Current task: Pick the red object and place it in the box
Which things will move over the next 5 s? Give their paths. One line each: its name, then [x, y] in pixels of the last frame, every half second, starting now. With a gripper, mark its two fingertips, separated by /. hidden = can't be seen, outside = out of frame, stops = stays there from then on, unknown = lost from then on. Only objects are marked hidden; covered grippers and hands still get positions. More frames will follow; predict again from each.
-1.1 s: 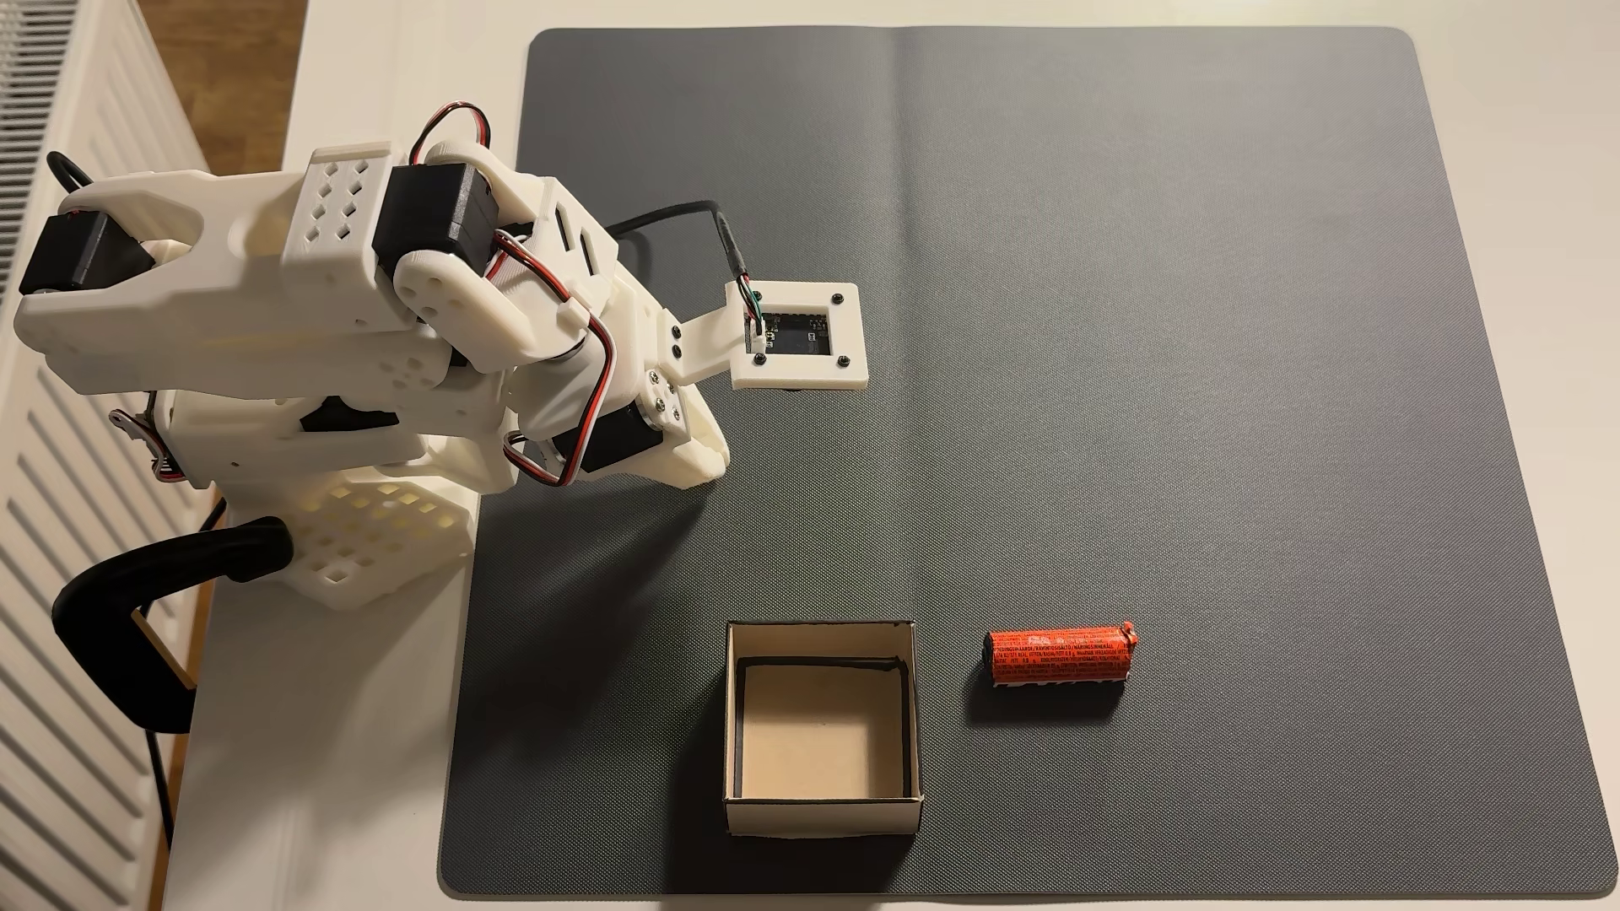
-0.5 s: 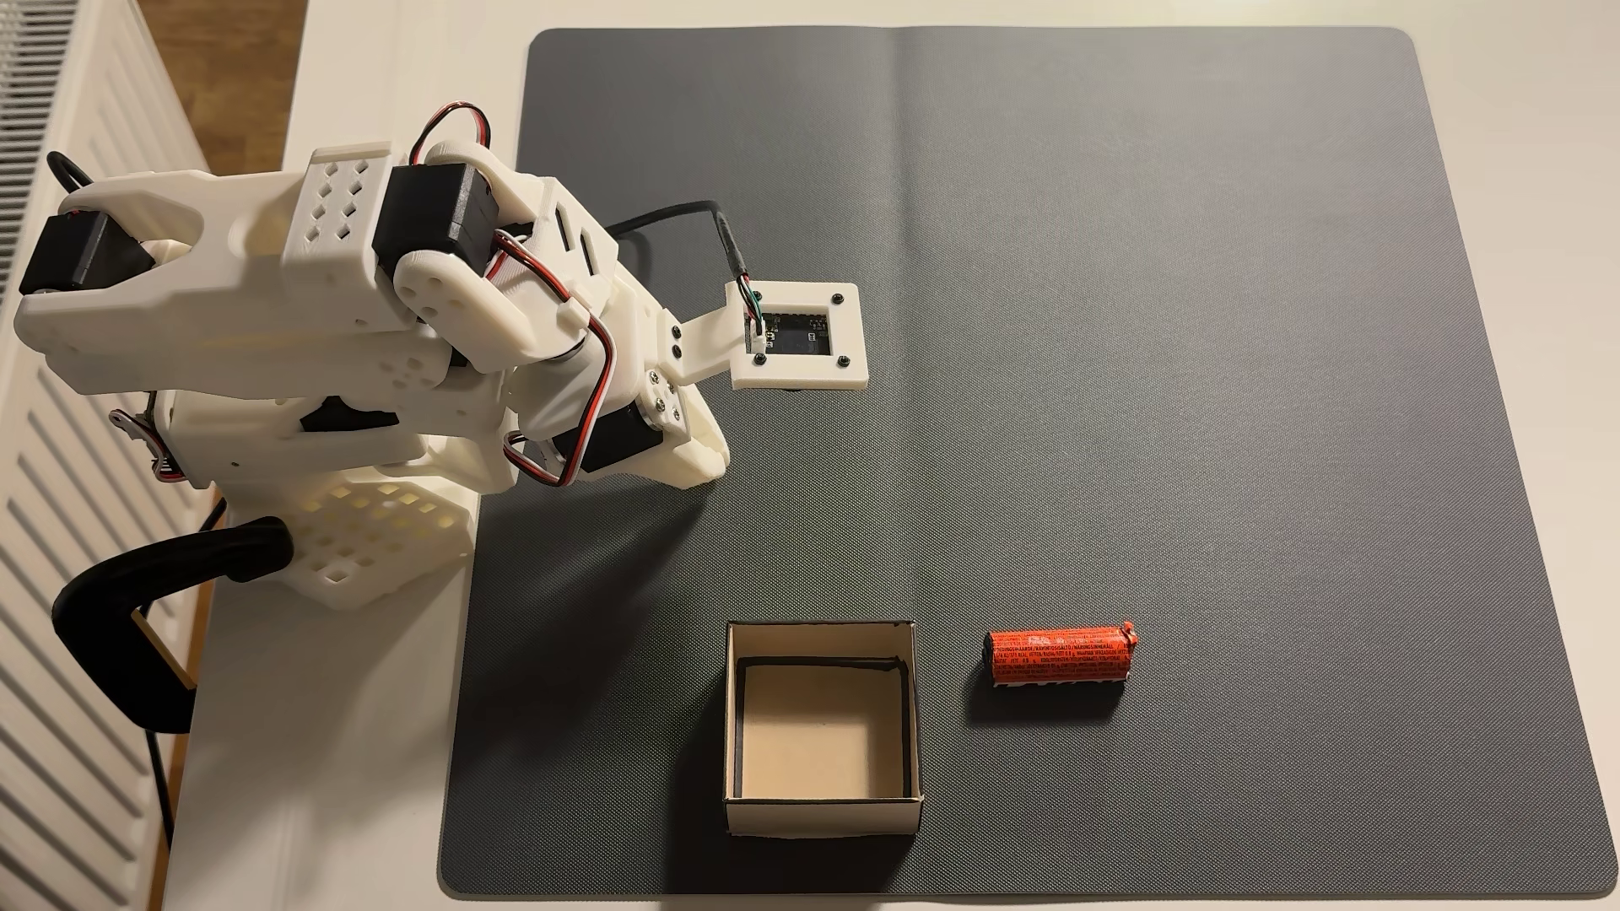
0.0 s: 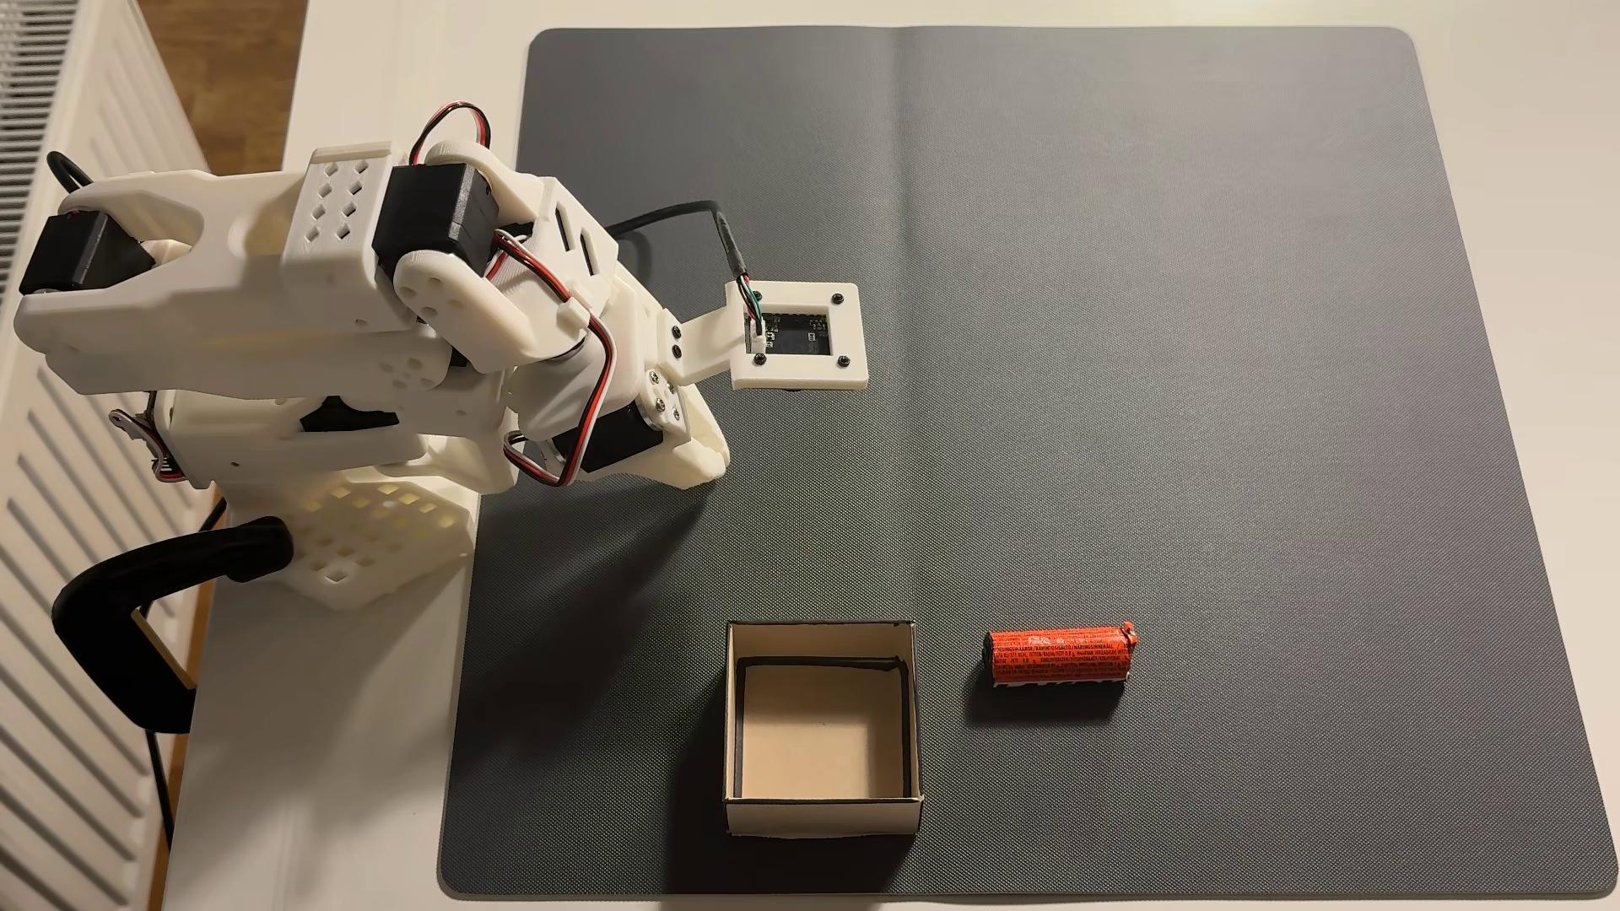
red cylindrical candy roll: [1061, 655] [1061, 655] [1061, 655] [1061, 655] [1061, 655] [1061, 655] [1067, 692] [1076, 686] [1084, 635] [1080, 567] [999, 494]
gripper: [747, 510]/[747, 510] [748, 509]/[748, 509] [865, 468]/[865, 468] [957, 484]/[957, 484] [1072, 596]/[1088, 535] [1091, 656]/[1122, 544] [1048, 718]/[1078, 611] [1084, 708]/[1113, 604] [1084, 709]/[1092, 681] [1131, 635]/[1137, 606] [1049, 549]/[1054, 519]

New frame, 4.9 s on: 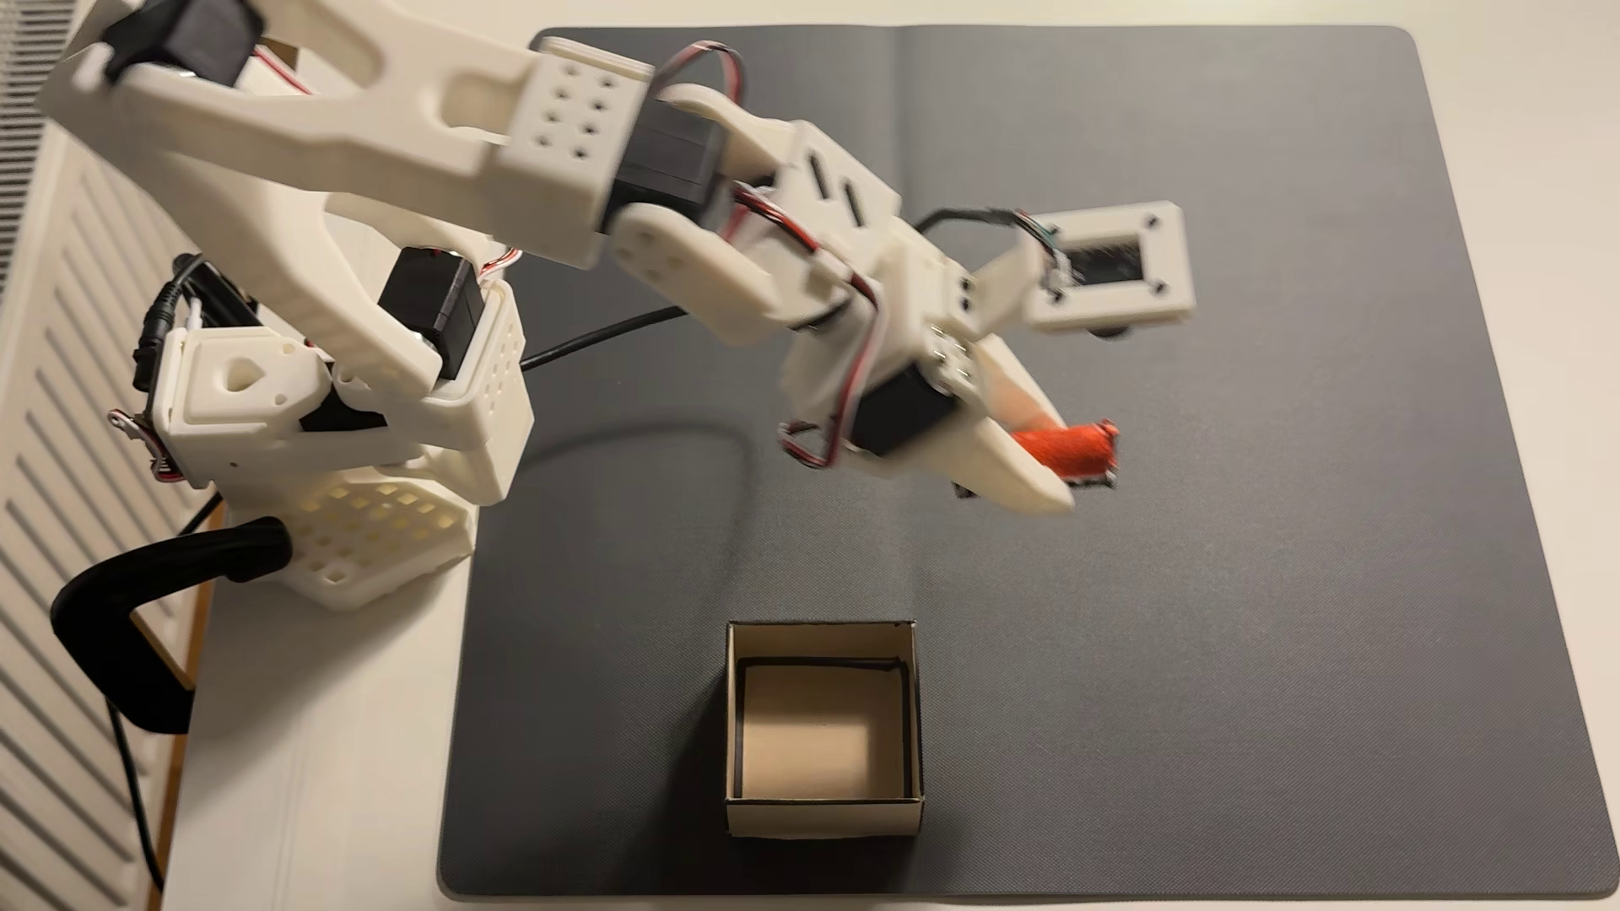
red cylindrical candy roll: [1038, 458] [843, 640] [846, 655] [850, 669] [853, 683] [807, 706] stops
gripper: [1087, 530]/[1090, 500] [874, 702]/[891, 674] [860, 741]/[877, 714] [884, 711]/[904, 675] [885, 711]/[904, 675] [916, 665]/[951, 595] [920, 446]/[920, 446] [867, 412]/[867, 412] [786, 488]/[786, 487] [755, 493]/[755, 493] [755, 493]/[755, 493]

